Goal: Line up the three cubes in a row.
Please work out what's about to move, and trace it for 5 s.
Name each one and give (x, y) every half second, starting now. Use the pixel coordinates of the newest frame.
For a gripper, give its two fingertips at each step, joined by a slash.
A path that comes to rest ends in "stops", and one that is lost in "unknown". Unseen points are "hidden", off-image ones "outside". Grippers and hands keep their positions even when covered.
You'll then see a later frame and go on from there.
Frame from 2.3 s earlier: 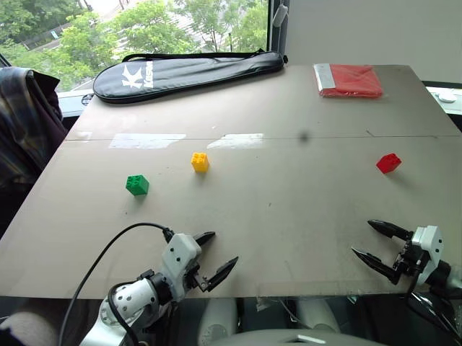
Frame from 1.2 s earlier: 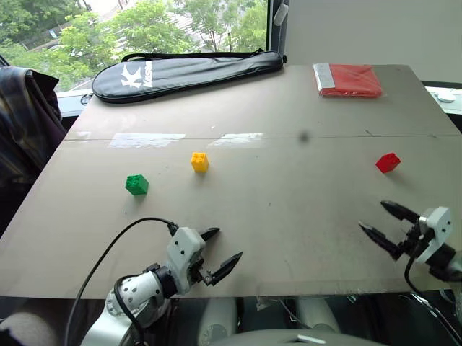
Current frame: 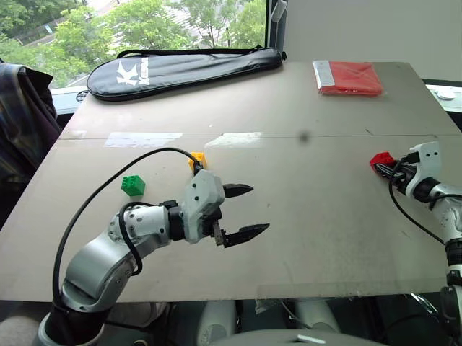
red cube: (383, 162) (348, 178) (335, 187) stops
green cube: (135, 185) (135, 185) (135, 185) (135, 185) (135, 185) (135, 185) (135, 185) (135, 185) (161, 176) (239, 184) (297, 194)
left gripper: (253, 188)/(270, 224) (254, 189)/(267, 226) (254, 187)/(265, 225) (247, 188)/(261, 223) (195, 188)/(222, 206) (145, 189)/(180, 192) (135, 187)/(168, 188) (125, 185)/(156, 185) (154, 178)/(172, 180) (234, 182)/(242, 193) (293, 189)/(296, 204)
right gripper: (387, 159)/(373, 165) (354, 176)/(338, 180) (339, 185)/(323, 188) (340, 187)/(318, 190) (337, 186)/(314, 202) (331, 188)/(311, 218) (326, 191)/(309, 223) (321, 193)/(306, 229) (322, 195)/(306, 231) (337, 201)/(321, 234) (356, 209)/(336, 237)

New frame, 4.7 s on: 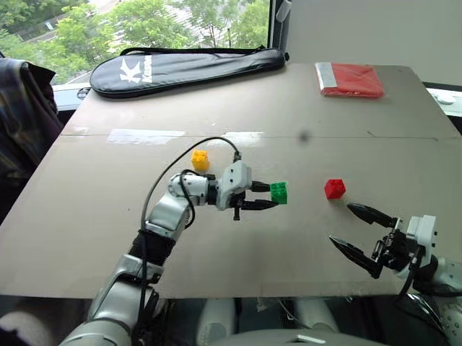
green cube: (279, 192) (310, 195) (310, 191) stops
yellow cube: (200, 161) (200, 161) (200, 161) (200, 161) (200, 161) (200, 161) (200, 161) (205, 158) (267, 185) (282, 193) (285, 195)
left gripper: (274, 188)/(279, 203) (305, 190)/(308, 204) (306, 185)/(310, 200) (297, 183)/(301, 203) (274, 178)/(281, 209) (197, 161)/(226, 173) (192, 162)/(218, 167) (198, 160)/(213, 163) (262, 182)/(269, 195) (278, 188)/(282, 203) (274, 188)/(278, 207)
right gripper: (346, 205)/(329, 236) (362, 212)/(340, 237) (364, 210)/(340, 236) (361, 207)/(338, 234) (354, 198)/(332, 228) (339, 190)/(321, 221) (336, 188)/(319, 221) (336, 194)/(320, 228) (349, 212)/(332, 241) (352, 214)/(332, 243) (353, 213)/(332, 241)

